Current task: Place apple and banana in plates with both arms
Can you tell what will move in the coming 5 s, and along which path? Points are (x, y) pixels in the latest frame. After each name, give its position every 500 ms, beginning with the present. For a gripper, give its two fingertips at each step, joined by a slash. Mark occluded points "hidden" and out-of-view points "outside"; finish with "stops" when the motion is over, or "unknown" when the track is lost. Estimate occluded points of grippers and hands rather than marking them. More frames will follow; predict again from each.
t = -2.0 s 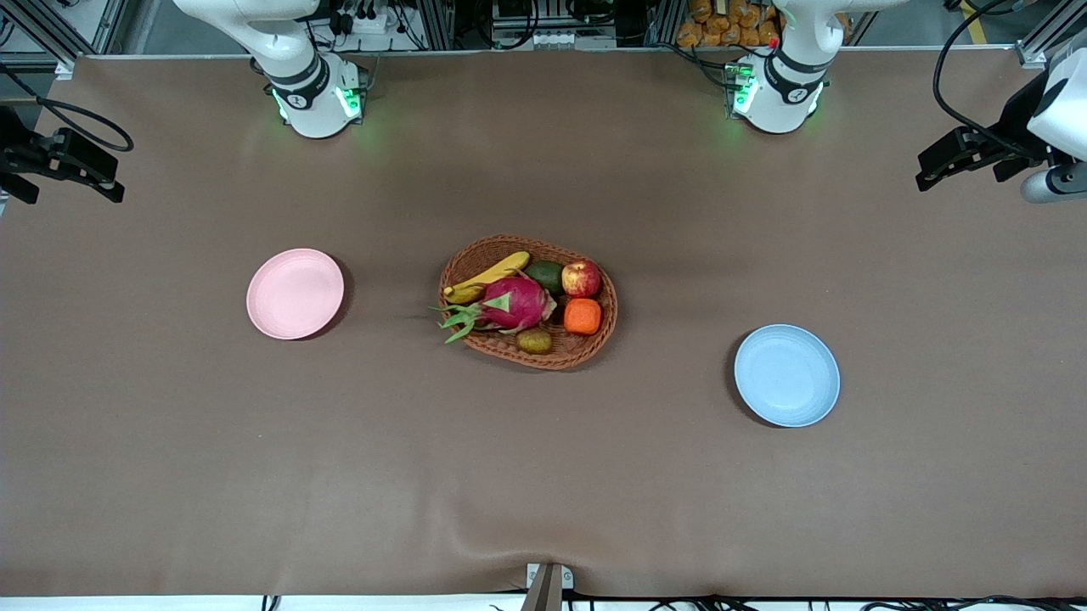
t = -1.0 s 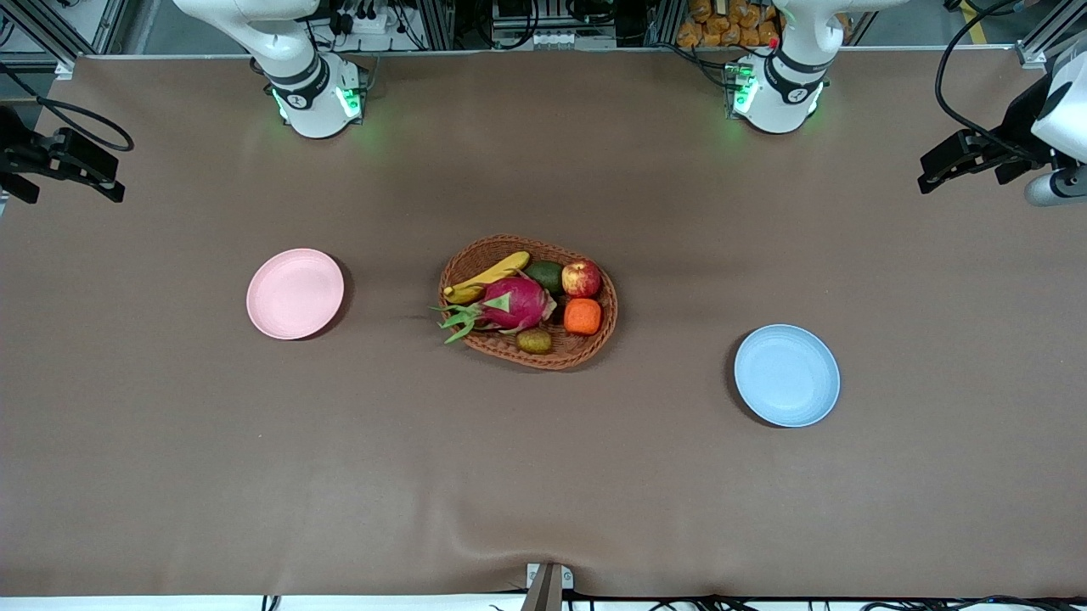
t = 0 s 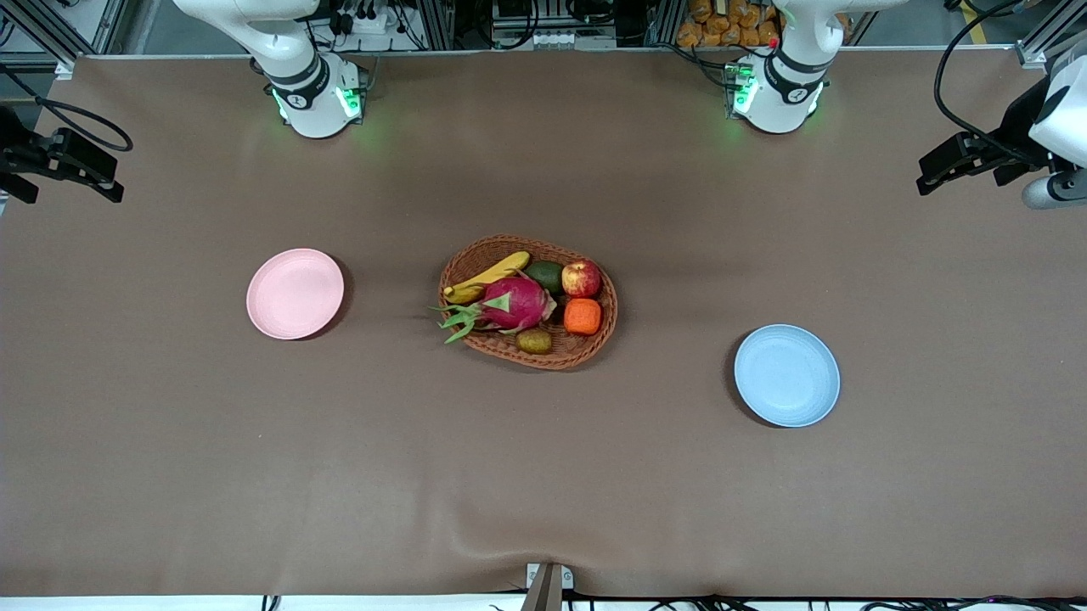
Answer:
robot's left gripper: (923, 189)/(993, 180) (922, 190)/(992, 180) (917, 193)/(987, 183) (913, 197)/(982, 188) (907, 199)/(976, 190) (836, 239)/(899, 233) (715, 270)/(771, 258) (622, 272)/(670, 251) (583, 281)/(624, 255) (568, 290)/(606, 263) (562, 292)/(599, 266)

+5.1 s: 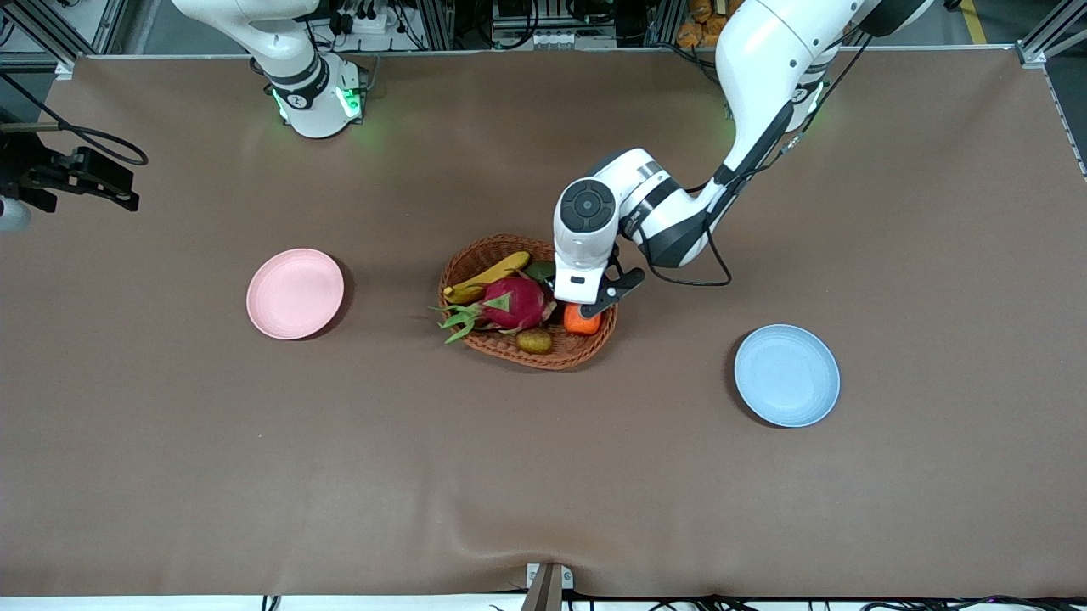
red apple: hidden hidden hidden hidden (693, 316) (771, 333) (794, 350) stops
robot's left gripper: (561, 292)/(598, 266) (562, 292)/(596, 266) (566, 290)/(594, 269) (585, 287)/(616, 264) (669, 325)/(704, 304) (768, 345)/(804, 329) (789, 363)/(821, 348) (780, 368)/(816, 350) (797, 381)/(837, 360) (862, 346)/(919, 334) (893, 281)/(958, 270)
robot's right gripper: (58, 205)/(133, 204) (58, 205)/(134, 204) (58, 206)/(134, 205) (56, 207)/(132, 205) (43, 205)/(120, 205) (51, 206)/(127, 205) (50, 206)/(126, 205) (59, 232)/(136, 231) (196, 287)/(258, 280) (283, 260)/(329, 280) (375, 257)/(412, 286)

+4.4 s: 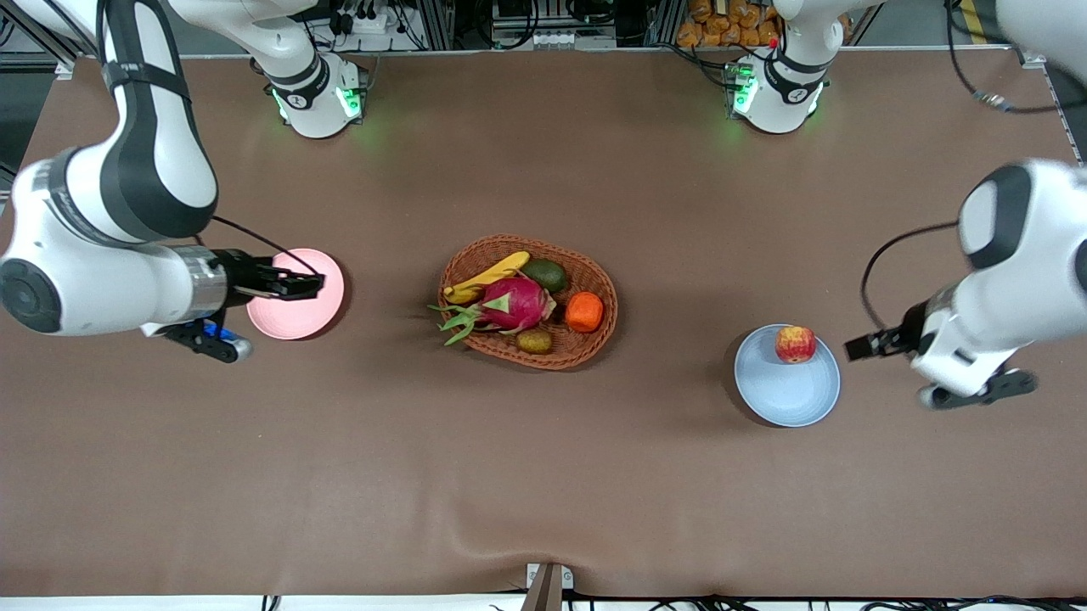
yellow banana: (489, 273) (489, 273) (489, 273) (489, 273) (489, 273) (489, 273) (491, 272) (472, 264) (409, 262) (336, 279) (301, 299)
robot's left gripper: (850, 357)/(905, 344) (891, 287)/(956, 275) (901, 256)/(971, 247) (905, 227)/(978, 218) (921, 210)/(995, 201) (919, 210)/(993, 201) (901, 211)/(973, 203) (889, 211)/(958, 204) (900, 210)/(969, 202) stops
robot's right gripper: (270, 264)/(318, 279) (363, 256)/(401, 286) (426, 267)/(445, 283) (437, 275)/(455, 292) (443, 280)/(455, 292) (445, 284)/(455, 293) (448, 290)/(452, 294) (438, 277)/(443, 282) (369, 284)/(375, 288) (277, 311)/(284, 311) (266, 332)/(273, 331)

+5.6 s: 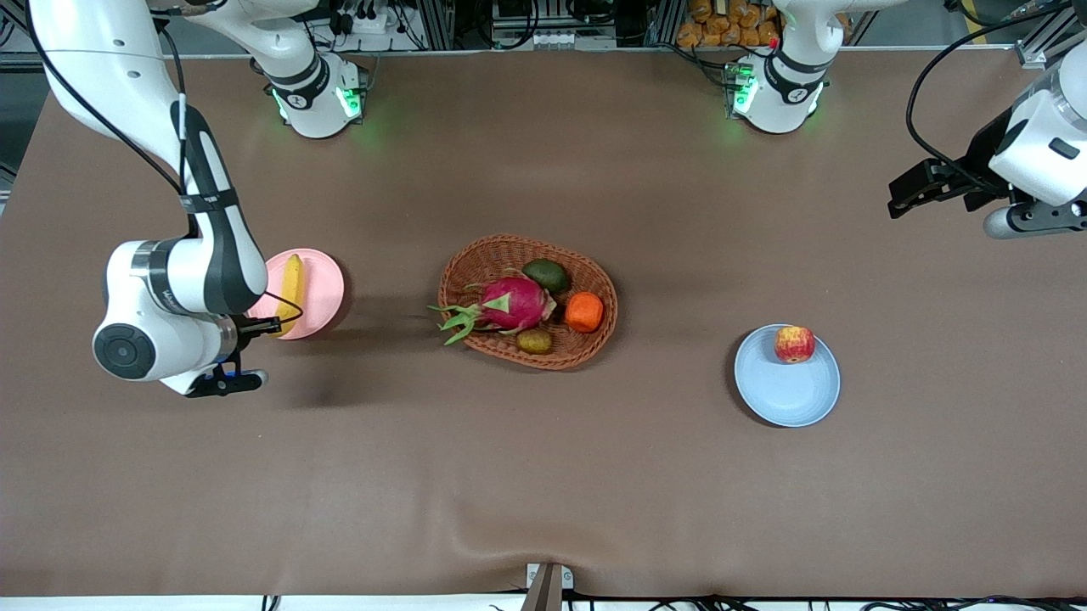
robot's left gripper: (895, 212)/(964, 205) (895, 214)/(964, 206) (896, 214)/(966, 207) (901, 208)/(972, 200) (902, 203)/(974, 197) (902, 203)/(973, 197) (902, 203)/(973, 196) (906, 200)/(978, 194) stops
robot's right gripper: (260, 325)/(267, 324) (255, 326)/(276, 324) (221, 334)/(272, 327) (179, 316)/(238, 305) (74, 249)/(147, 241) (48, 214)/(124, 208) (67, 202)/(143, 196) stops

